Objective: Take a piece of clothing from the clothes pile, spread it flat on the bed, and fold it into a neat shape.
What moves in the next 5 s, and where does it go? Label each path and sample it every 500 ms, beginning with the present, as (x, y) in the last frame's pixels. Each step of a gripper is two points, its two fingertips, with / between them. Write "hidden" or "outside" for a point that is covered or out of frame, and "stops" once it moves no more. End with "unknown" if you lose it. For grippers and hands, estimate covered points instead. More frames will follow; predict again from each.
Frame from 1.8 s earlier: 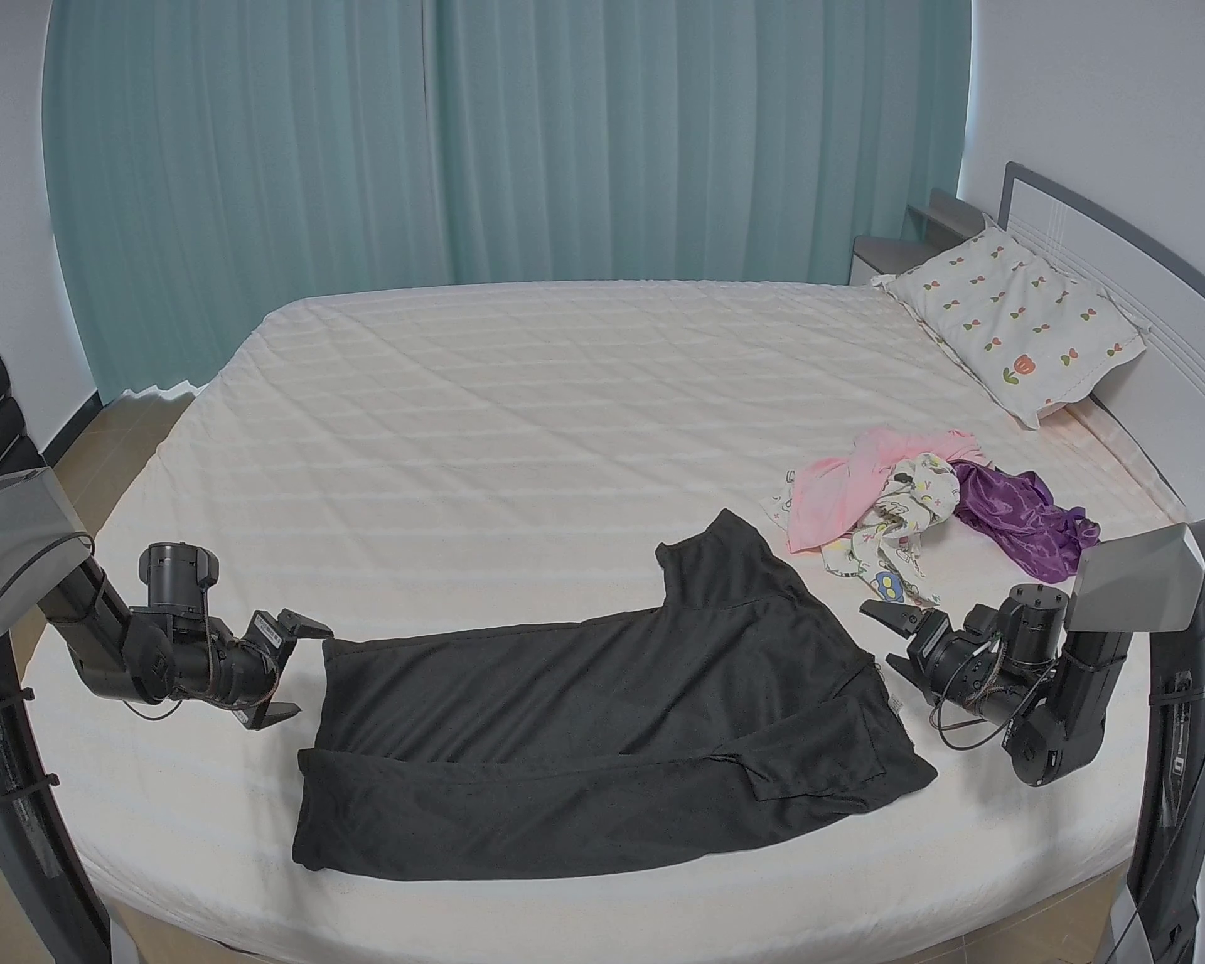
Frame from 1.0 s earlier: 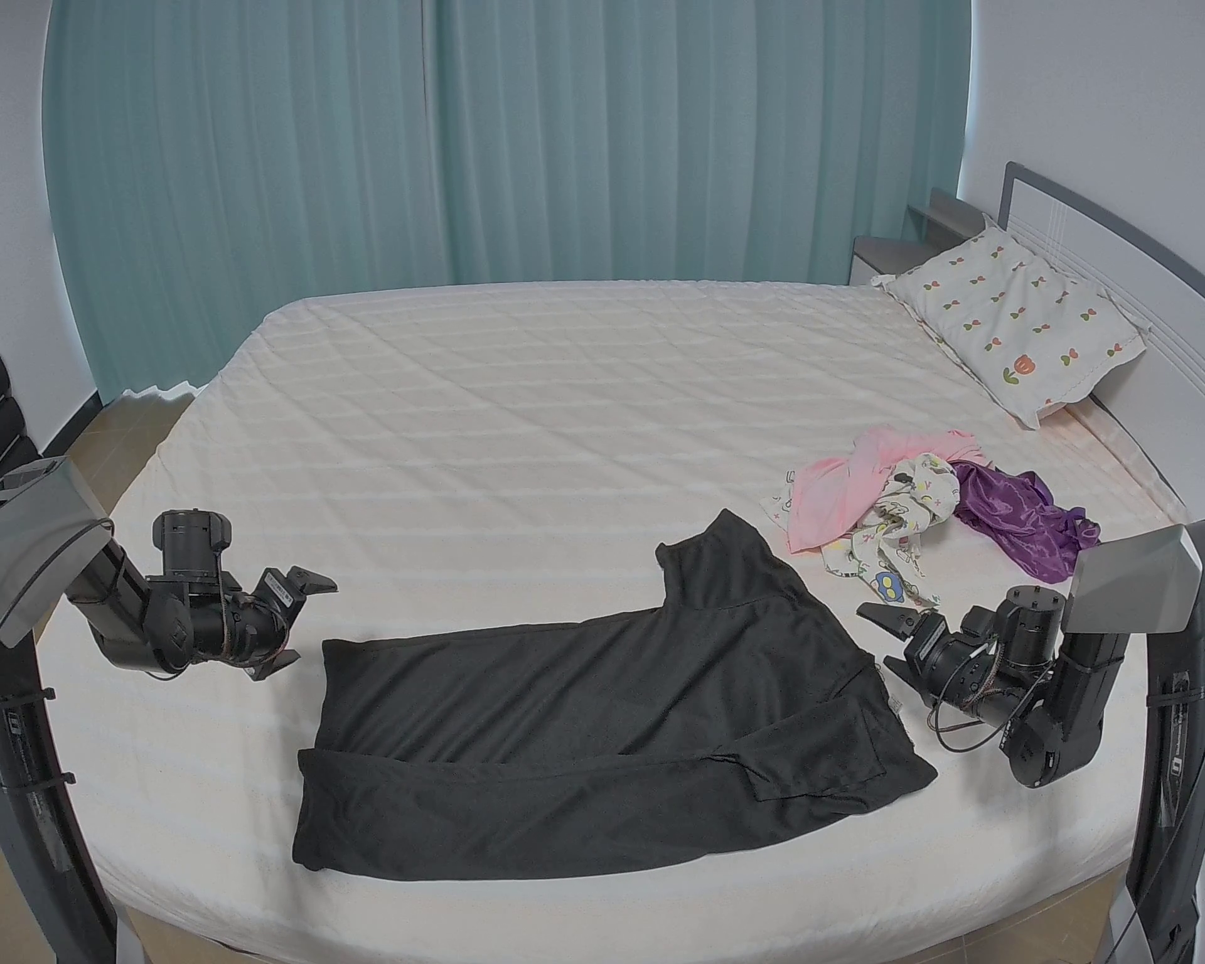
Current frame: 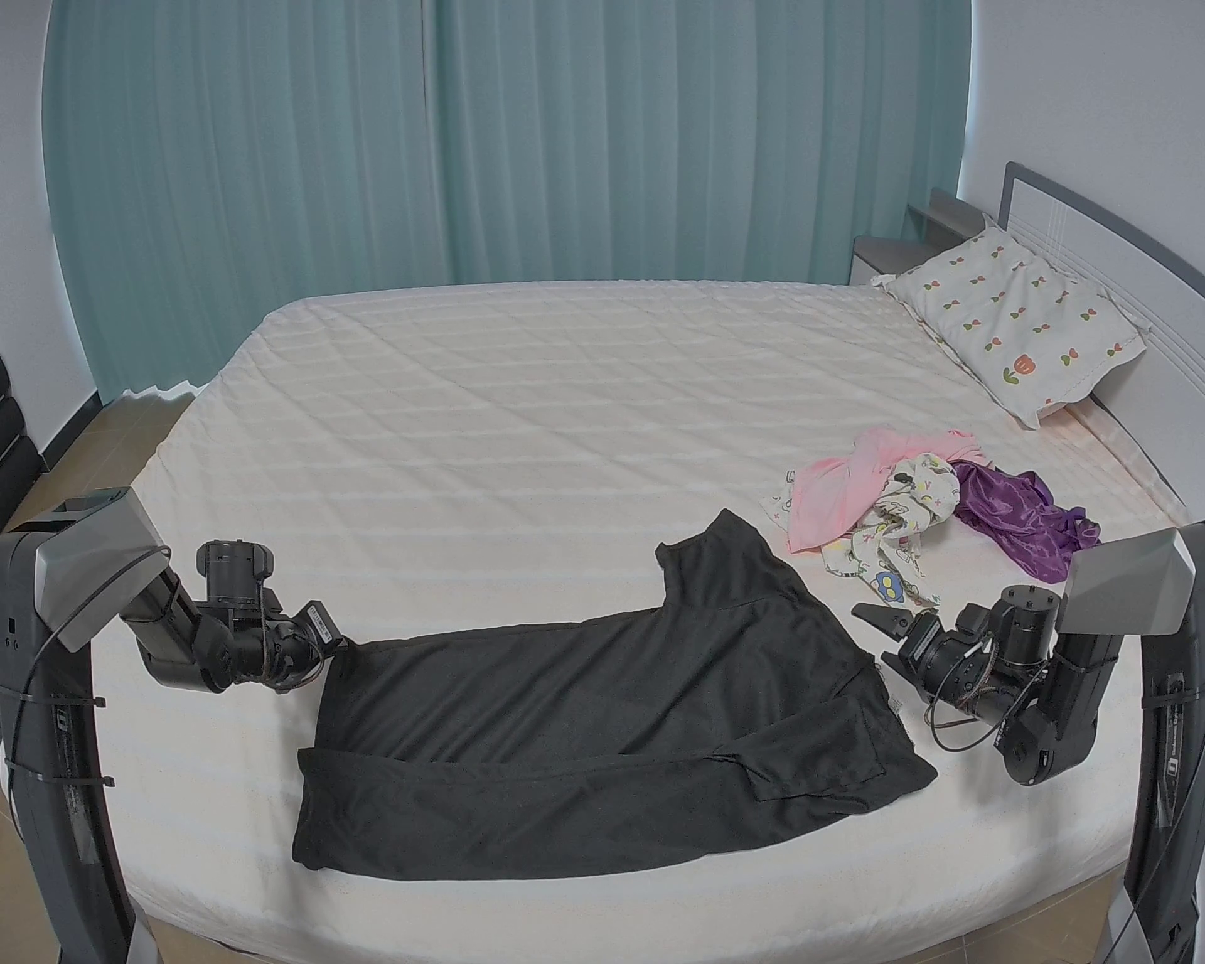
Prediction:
black T-shirt: (619, 727) (616, 725) (613, 724) (612, 723) (610, 720) (606, 714) (603, 709) (600, 705) (598, 702) (597, 702) (601, 727)
robot's left gripper: (340, 647)/(345, 643) (332, 617)/(334, 614) (326, 619)/(327, 616) (322, 621)/(324, 618) (318, 618)/(320, 615) (306, 606)/(308, 602) (305, 604)/(306, 601) (294, 592)/(295, 588) (284, 583)/(286, 579) (285, 595)/(286, 592) (283, 622)/(285, 618)
robot's right gripper: (858, 608)/(885, 654) (822, 568)/(863, 605) (773, 533)/(827, 550) (747, 558)/(801, 572) (789, 557)/(792, 558) (803, 526)/(806, 528) (803, 527)/(806, 529) (818, 519)/(820, 521) (821, 526)/(824, 528) (835, 535)/(838, 537) (842, 575)/(844, 577)

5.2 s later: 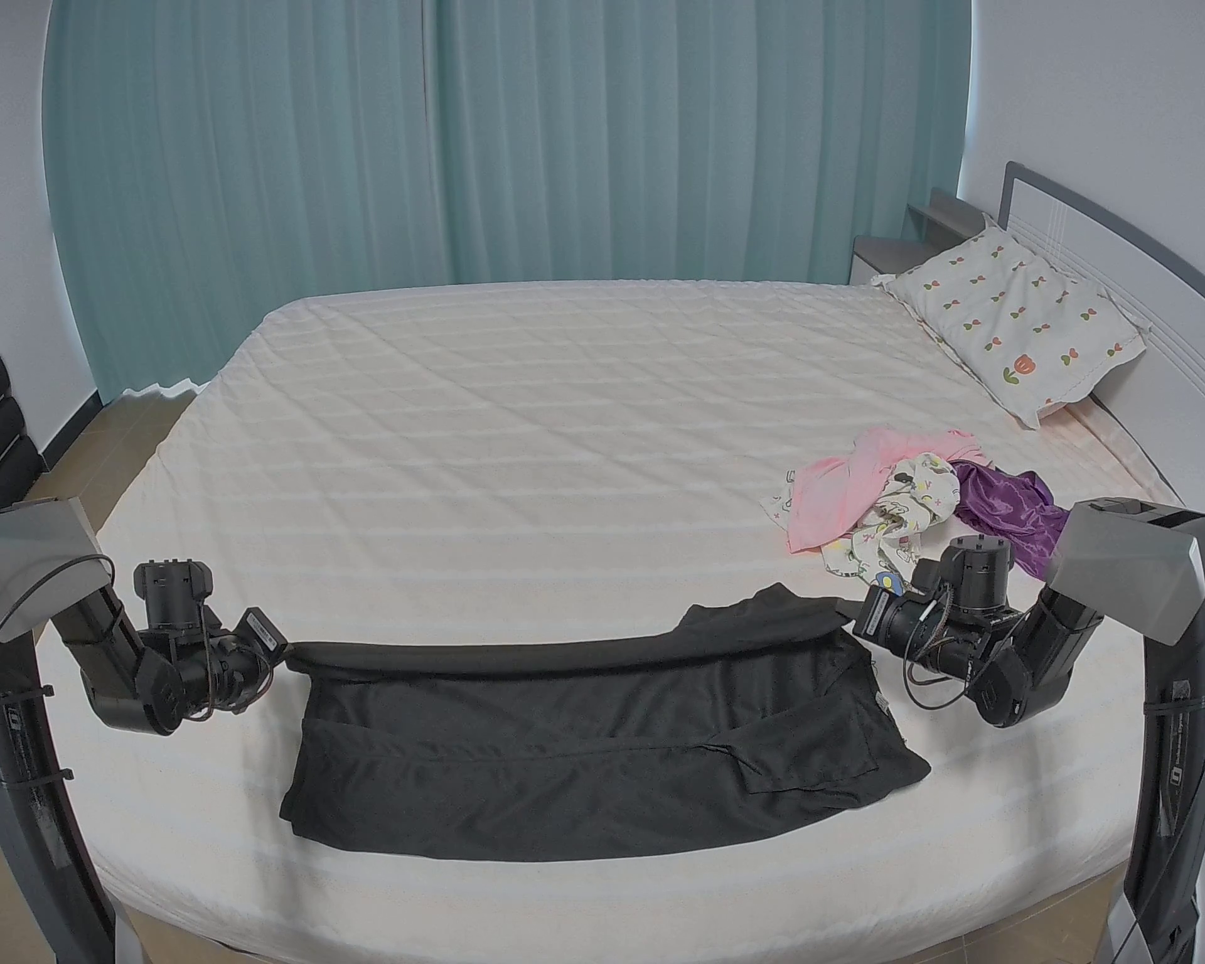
robot's left gripper: (286, 651)/(288, 647) (290, 698)/(292, 695) (295, 743)/(298, 741) (296, 753)/(299, 751) (277, 769)/(315, 749) (251, 768)/(293, 721) (267, 722)/(283, 649) (271, 717)/(288, 644) (272, 721)/(288, 648) (269, 718)/(286, 646) (269, 721)/(300, 659)
robot's right gripper: (843, 602)/(845, 603) (847, 654)/(850, 655) (853, 680)/(855, 681) (857, 689)/(860, 690) (856, 700)/(871, 703) (840, 647)/(888, 671) (807, 636)/(850, 661) (823, 680)/(828, 682) (844, 696)/(847, 697) (841, 695)/(869, 708) (842, 679)/(885, 701)

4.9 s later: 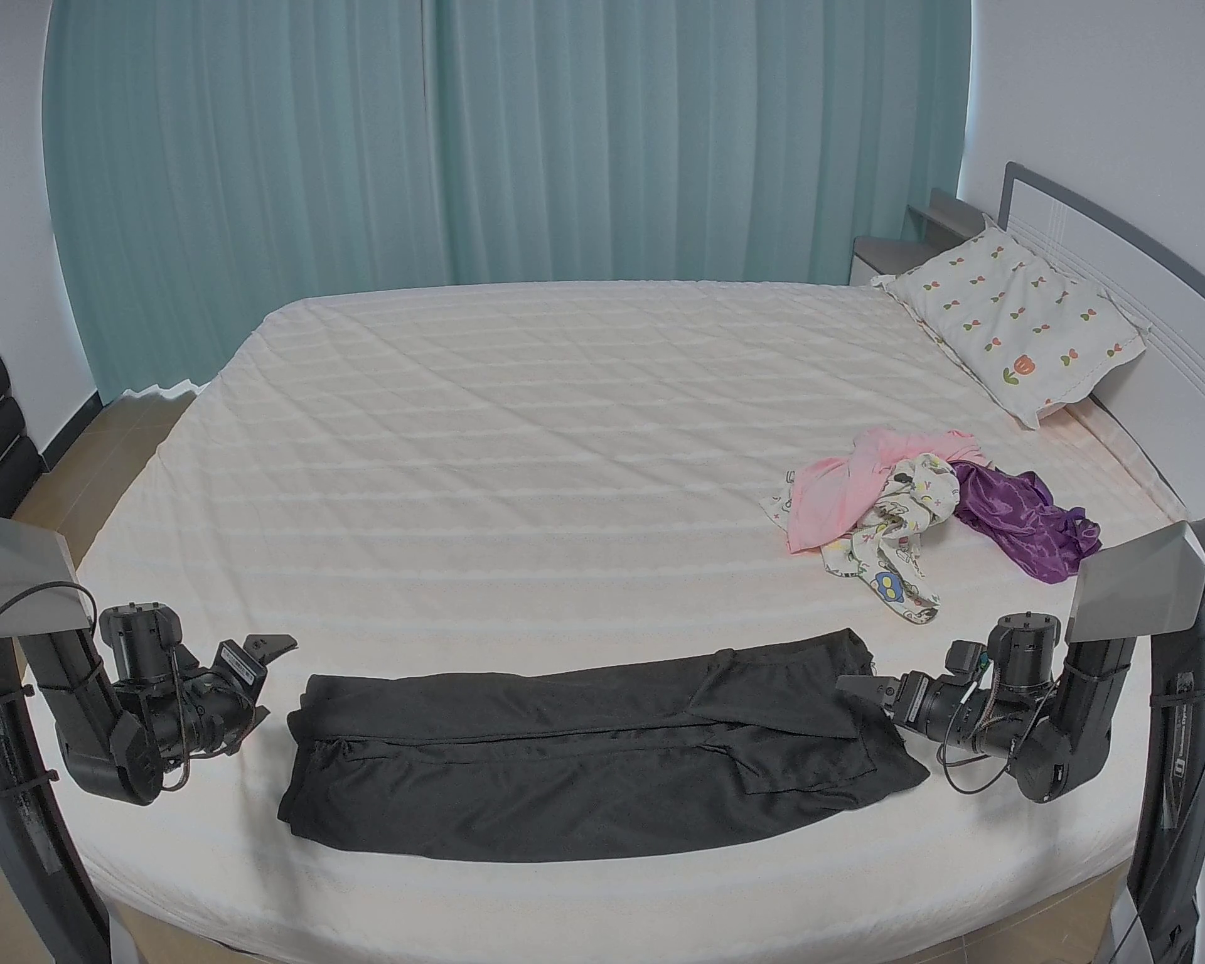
robot's left gripper: (264, 708)/(291, 642) (281, 751)/(315, 713) (295, 750)/(297, 747) (291, 765)/(294, 763) (255, 747)/(296, 693) (282, 682)/(325, 628) (310, 695)/(356, 646) (309, 673)/(312, 670) (299, 653)/(301, 650) (297, 652)/(299, 649) (280, 679)/(318, 625)

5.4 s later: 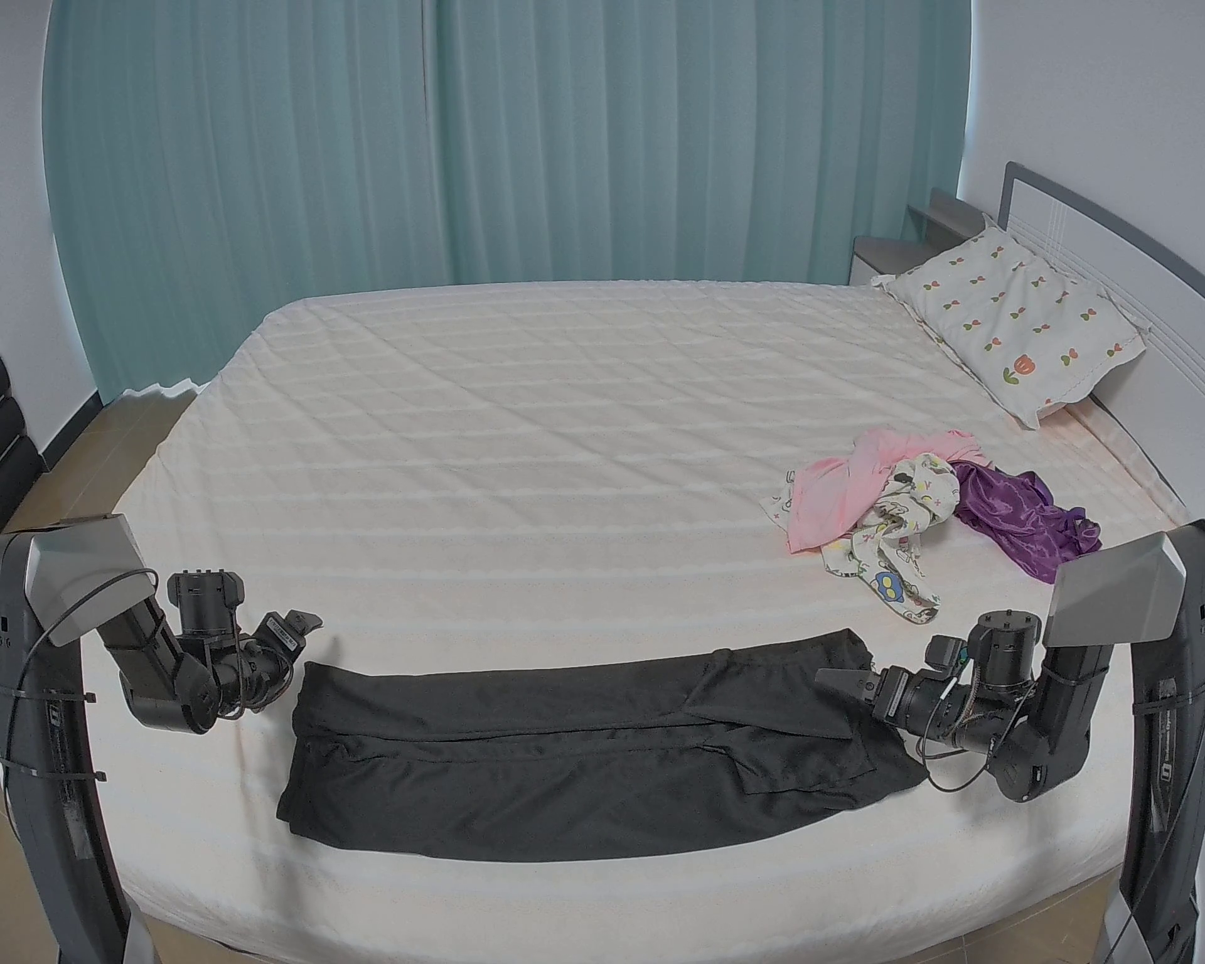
robot's right gripper: (821, 672)/(864, 692) (842, 677)/(845, 679) (855, 664)/(857, 666) (850, 648)/(878, 666) (818, 638)/(857, 662) (816, 666)/(845, 683) (846, 647)/(847, 648) (835, 649)/(871, 672) (833, 668)/(871, 692) (822, 679)/(860, 699) (847, 686)/(849, 687)

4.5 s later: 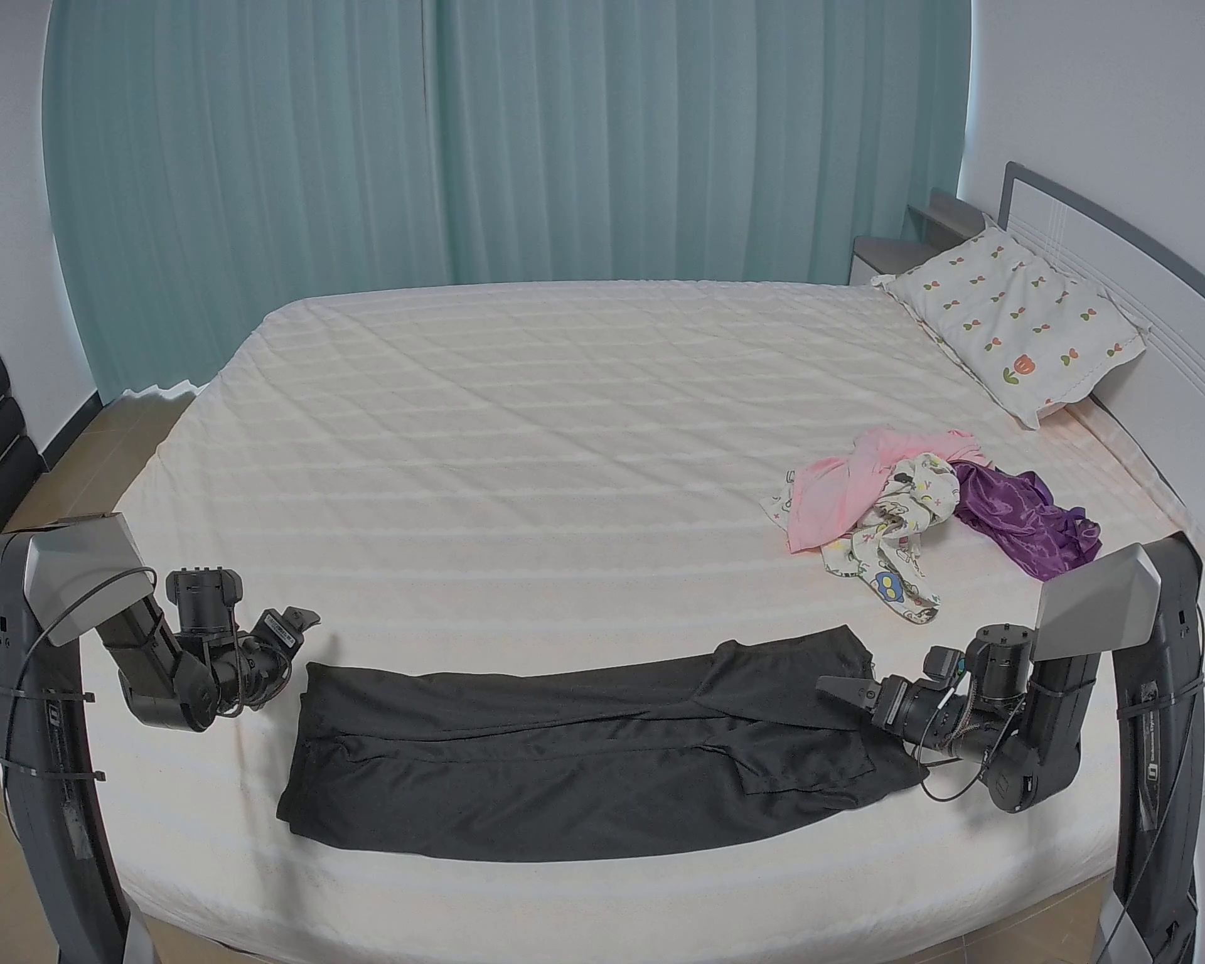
robot's left gripper: (278, 676)/(315, 620) (279, 676)/(315, 620) (278, 676)/(315, 620) (280, 677)/(314, 619) (297, 676)/(331, 618) (308, 686)/(345, 643) (314, 670)/(317, 667) (311, 662)/(313, 659) (311, 663)/(313, 660) (307, 667)/(317, 652) (284, 672)/(315, 607)
robot's right gripper: (822, 679)/(860, 699) (847, 686)/(849, 687) (862, 669)/(864, 671) (854, 664)/(866, 672) (848, 655)/(884, 679) (849, 651)/(884, 676) (857, 628)/(890, 655) (831, 633)/(857, 654) (851, 625)/(854, 627) (849, 622)/(858, 630) (858, 608)/(894, 641)

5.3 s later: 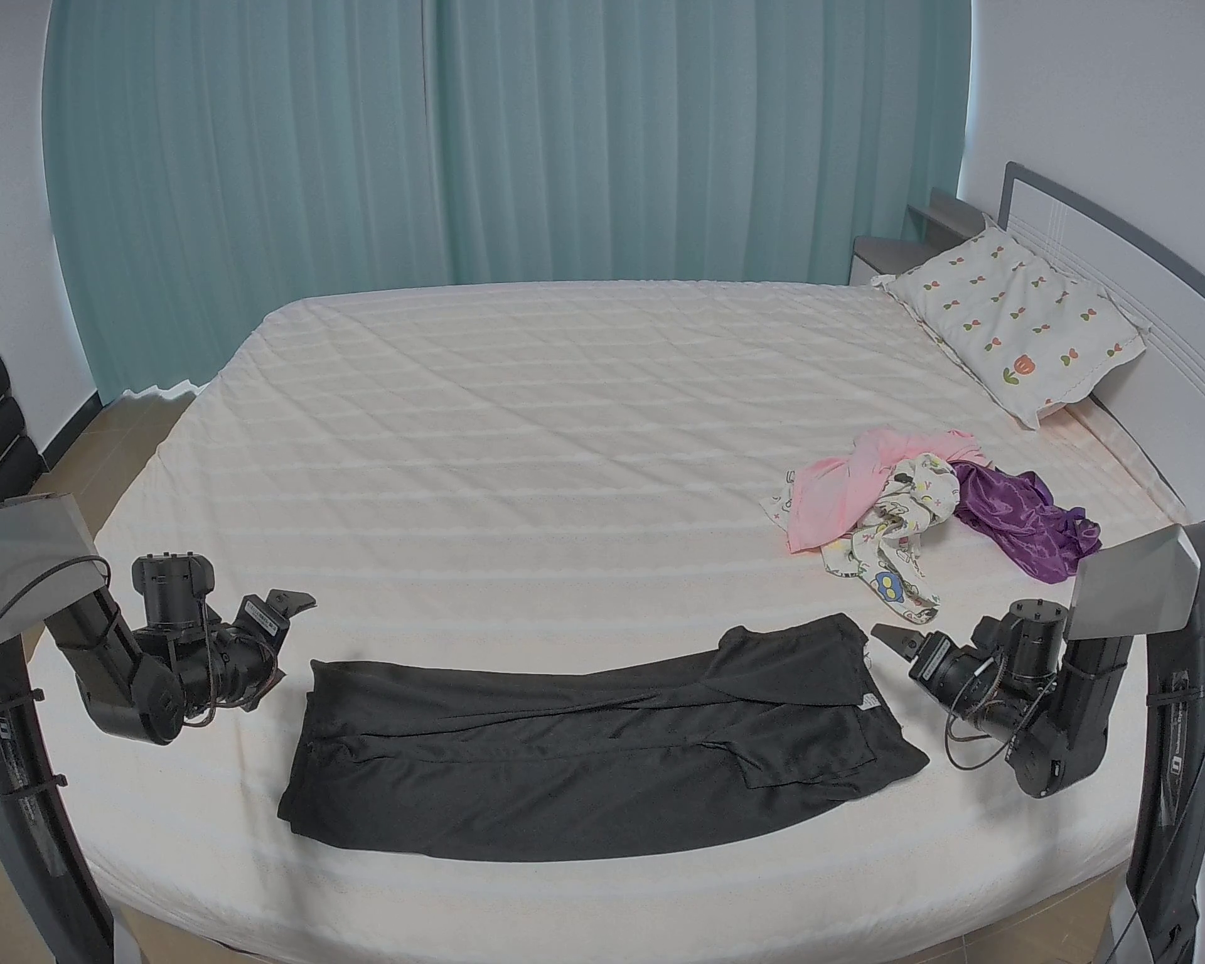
black T-shirt: (604, 746) (602, 731) (602, 715) stops
robot's left gripper: (280, 671)/(310, 602) (289, 751)/(324, 684) (289, 777)/(332, 720) (290, 779)/(333, 722) (290, 781)/(334, 724) (285, 725)/(329, 667) (287, 688)/(339, 641) (293, 707)/(348, 667) (303, 701)/(358, 664) (309, 705)/(364, 672) (321, 703)/(373, 671)
robot's right gripper: (876, 627)/(915, 664) (872, 692)/(909, 742) (885, 704)/(923, 754) (896, 731)/(901, 736) (912, 740)/(915, 744) (904, 705)/(941, 753) (899, 711)/(936, 759) stops

